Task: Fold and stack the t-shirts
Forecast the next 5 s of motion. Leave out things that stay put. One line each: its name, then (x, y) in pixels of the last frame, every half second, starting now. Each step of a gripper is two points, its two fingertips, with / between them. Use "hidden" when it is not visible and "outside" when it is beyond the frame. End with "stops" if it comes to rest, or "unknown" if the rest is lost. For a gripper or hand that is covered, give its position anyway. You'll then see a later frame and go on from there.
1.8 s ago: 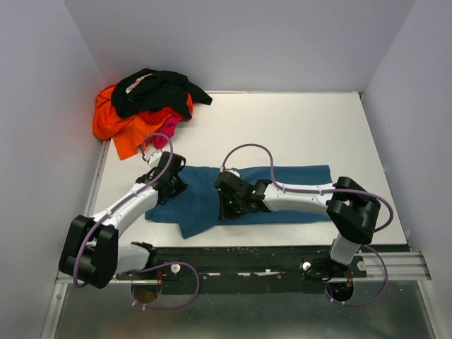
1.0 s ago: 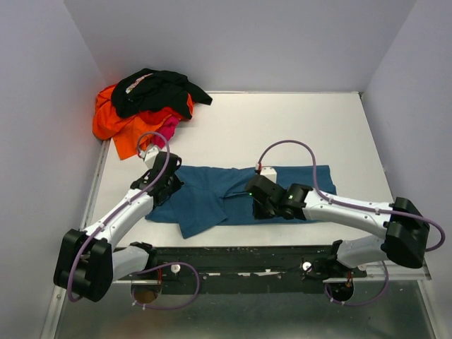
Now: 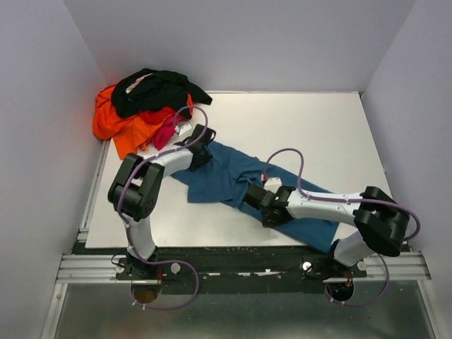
blue t-shirt: (255, 192) (258, 190) (262, 188) (260, 186) (257, 186) (255, 185) (252, 182) (247, 173) (243, 167) stops
robot's left gripper: (204, 161)/(204, 161) (240, 134)/(240, 134) (244, 125)/(244, 125) (243, 121)/(243, 121) (234, 112)/(239, 110) (231, 159)/(231, 159) (227, 156)/(227, 156) (228, 134)/(228, 134) (209, 151)/(227, 147) (202, 213)/(218, 211) (213, 233)/(225, 231)
robot's right gripper: (270, 224)/(270, 224) (242, 212)/(242, 212) (273, 223)/(273, 223) (255, 225)/(255, 225) (263, 182)/(263, 182) (267, 161)/(267, 161) (267, 167)/(267, 167) (264, 152)/(264, 152) (270, 163)/(276, 165) (278, 224)/(284, 225) (278, 235)/(284, 236)

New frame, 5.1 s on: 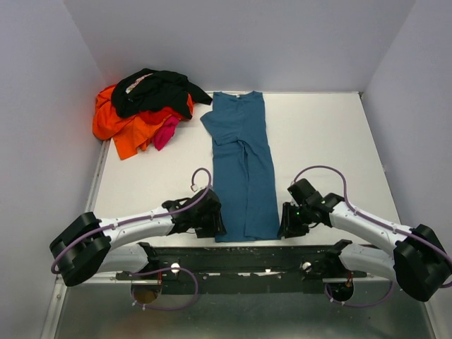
blue t-shirt: (243, 167) (243, 168) (243, 169) (243, 169) (242, 150) (241, 143) (241, 140) (241, 139) (241, 139) (241, 140) (242, 145)
robot's left gripper: (215, 234)/(225, 232) (219, 238)/(223, 237) (215, 242)/(217, 241) (216, 239)/(216, 239) (215, 188)/(215, 188) (211, 156)/(211, 156) (208, 145)/(217, 141) (204, 174)/(217, 169) (212, 181)/(221, 177) (213, 182)/(219, 180) (215, 188)/(215, 188)
robot's right gripper: (278, 235)/(284, 236) (280, 236)/(280, 236) (282, 237)/(282, 237) (282, 233)/(282, 233) (277, 182)/(277, 182) (272, 149)/(272, 149) (266, 132)/(272, 134) (274, 170)/(280, 172) (273, 178)/(276, 179) (274, 179)/(275, 180) (277, 186)/(277, 186)

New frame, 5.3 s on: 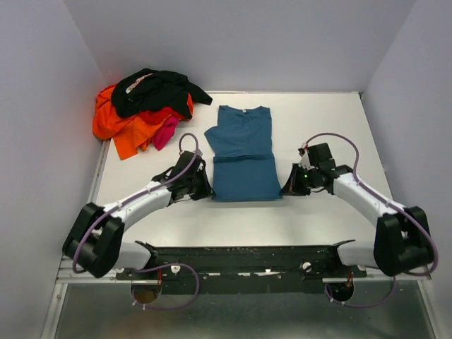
blue t-shirt: (244, 154) (246, 155) (244, 148) (242, 141) (239, 135) (239, 135) (237, 147) (237, 158) (237, 164) stops
robot's left gripper: (214, 194)/(214, 194) (214, 180)/(214, 180) (214, 134)/(214, 134) (202, 118)/(218, 110) (205, 130)/(217, 124) (209, 120)/(218, 116) (211, 139)/(211, 139) (195, 151)/(208, 146) (242, 139)/(254, 137) (249, 143)/(259, 140) (250, 143)/(259, 141)
robot's right gripper: (281, 193)/(281, 193) (288, 178)/(288, 178) (280, 132)/(280, 132) (265, 111)/(276, 118) (267, 132)/(277, 137) (263, 125)/(271, 130) (266, 153)/(267, 153) (269, 174)/(280, 178) (263, 164)/(273, 168) (261, 173)/(269, 177) (263, 179)/(269, 183)

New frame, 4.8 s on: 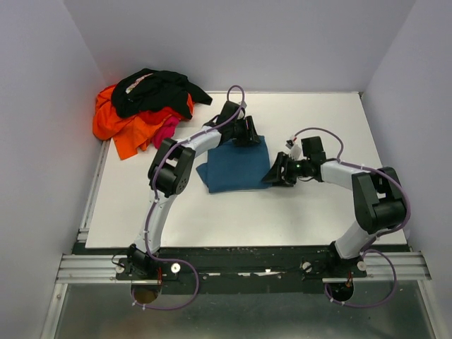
robot's left gripper: (250, 143)/(259, 141) (250, 143)/(259, 141) (250, 144)/(259, 142) (249, 143)/(260, 141) (242, 139)/(258, 137) (230, 171)/(230, 171) (222, 181)/(222, 181) (210, 158)/(210, 158) (209, 145)/(209, 145) (201, 148)/(207, 146) (196, 164)/(205, 161)
robot's right gripper: (263, 180)/(270, 184) (260, 174)/(267, 178) (263, 188)/(265, 189) (268, 191)/(268, 191) (269, 178)/(271, 178) (251, 182)/(251, 182) (260, 184)/(260, 184) (265, 153)/(265, 153) (261, 148)/(261, 148) (267, 151)/(274, 154) (266, 177)/(273, 179)

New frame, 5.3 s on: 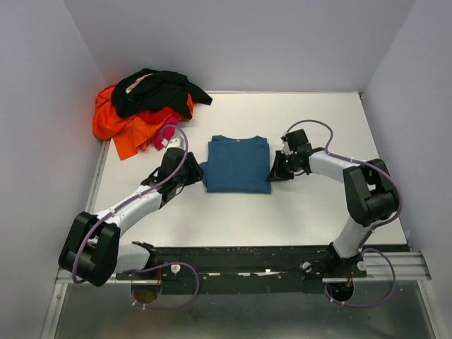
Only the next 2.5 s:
blue t-shirt: (237, 165) (242, 166) (275, 167) (316, 162) (338, 158) (345, 157)
robot's left gripper: (193, 174)/(203, 171) (192, 174)/(202, 171) (192, 175)/(201, 173) (194, 176)/(204, 174) (195, 177)/(206, 175) (199, 177)/(213, 176)
robot's right gripper: (268, 180)/(268, 180) (276, 179)/(276, 179) (310, 177)/(310, 177) (357, 166)/(357, 166) (385, 164)/(398, 171) (333, 141)/(352, 152)

